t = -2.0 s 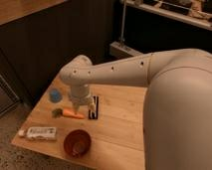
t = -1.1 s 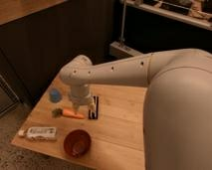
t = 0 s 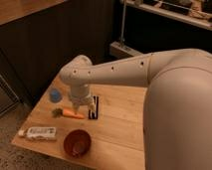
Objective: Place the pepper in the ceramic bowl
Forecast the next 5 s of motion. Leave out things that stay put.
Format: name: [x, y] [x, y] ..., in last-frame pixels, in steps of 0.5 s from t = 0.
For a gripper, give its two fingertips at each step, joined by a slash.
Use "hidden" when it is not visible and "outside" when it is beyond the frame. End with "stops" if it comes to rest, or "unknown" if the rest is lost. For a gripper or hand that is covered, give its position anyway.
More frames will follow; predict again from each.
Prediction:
robot's right gripper: [74, 112]/[94, 110] [74, 112]/[94, 110] [73, 112]/[94, 109] [64, 105]/[83, 97] [60, 103]/[75, 91] [61, 106]/[74, 94] [60, 112]/[72, 100] [60, 117]/[69, 104] [57, 120]/[66, 106] [57, 119]/[66, 106] [59, 117]/[68, 104]

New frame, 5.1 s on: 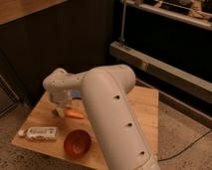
orange toy carrot: [68, 114] [68, 114] [68, 114] [67, 114] [64, 111] [63, 111] [62, 110] [64, 117] [66, 126] [69, 133] [68, 138]
robot's right gripper: [60, 117]/[69, 104] [60, 118]/[70, 105] [62, 116]/[66, 110] [63, 112]/[64, 111] [61, 108]/[62, 107] [59, 106]/[60, 105] [60, 108]/[61, 106] [62, 113]/[63, 112] [64, 122]/[65, 120] [65, 128]/[66, 126] [64, 135]/[66, 131]

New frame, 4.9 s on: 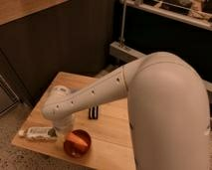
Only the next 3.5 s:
robot's right gripper: [64, 134]/[66, 131] [60, 143]/[69, 127] [58, 145]/[71, 123] [59, 144]/[72, 122] [58, 138]/[72, 117] [54, 125]/[72, 108] [58, 116]/[78, 104] [58, 116]/[78, 104]

